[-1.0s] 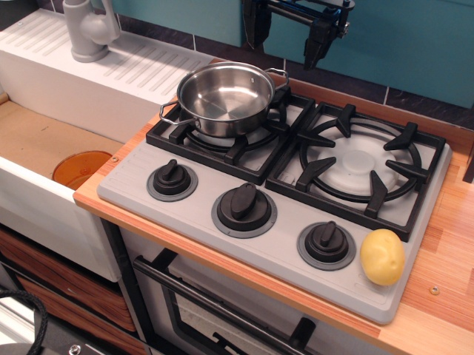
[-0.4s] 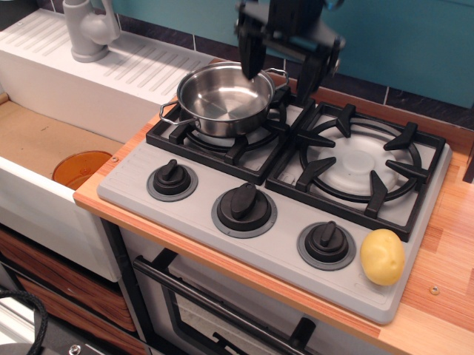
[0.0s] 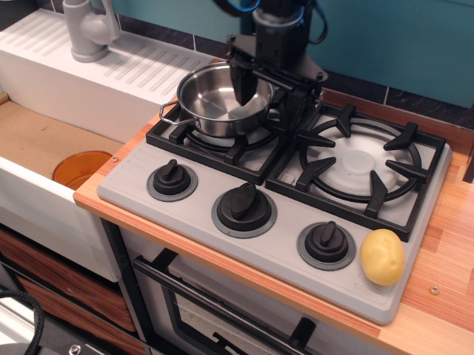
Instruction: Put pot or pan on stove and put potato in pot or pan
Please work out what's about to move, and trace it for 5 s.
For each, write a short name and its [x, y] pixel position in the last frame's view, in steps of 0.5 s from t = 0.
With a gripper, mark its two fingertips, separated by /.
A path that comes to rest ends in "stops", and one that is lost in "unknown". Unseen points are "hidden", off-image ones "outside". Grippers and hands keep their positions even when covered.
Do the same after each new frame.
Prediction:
steel pot with two handles: [225, 100] [225, 100] [224, 100] [232, 97] [272, 92] [324, 91] [368, 123] [372, 135] [373, 140] stops
black robot gripper: [242, 104]/[290, 129] [236, 110]/[274, 133] [252, 115]/[265, 126] [261, 112]/[274, 123] [313, 104]/[324, 115] [371, 110]/[382, 122] [409, 143]/[423, 152] [411, 151]/[428, 160] [388, 151]/[434, 175] [377, 132]/[431, 162] [366, 113]/[427, 149]

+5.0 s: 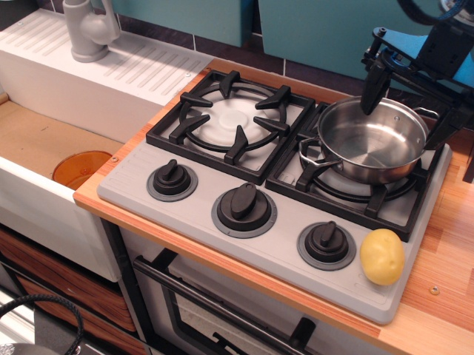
yellow potato: [382, 257] [382, 257] [382, 257] [382, 257] [382, 257] [389, 258] [399, 260] [411, 202] [408, 127] [383, 109] [344, 137]
black robot gripper: [366, 113]/[427, 149] [343, 156]/[408, 191] [333, 210]/[402, 245] [349, 239]/[419, 273] [350, 252]/[418, 285] [352, 261]/[411, 290] [359, 269]/[408, 293] [367, 214]/[418, 237] [364, 143]/[416, 166] [346, 125]/[392, 145] [327, 123]/[387, 146]

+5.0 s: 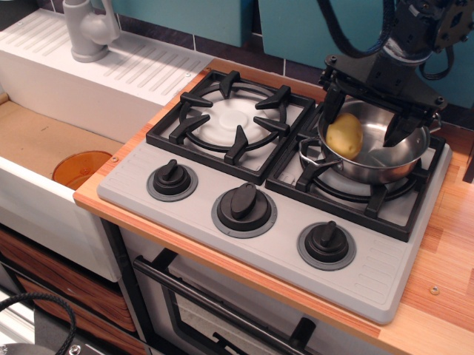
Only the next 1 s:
black robot gripper: [327, 123]/[387, 146] [297, 92]/[353, 115] [261, 57]/[311, 79]

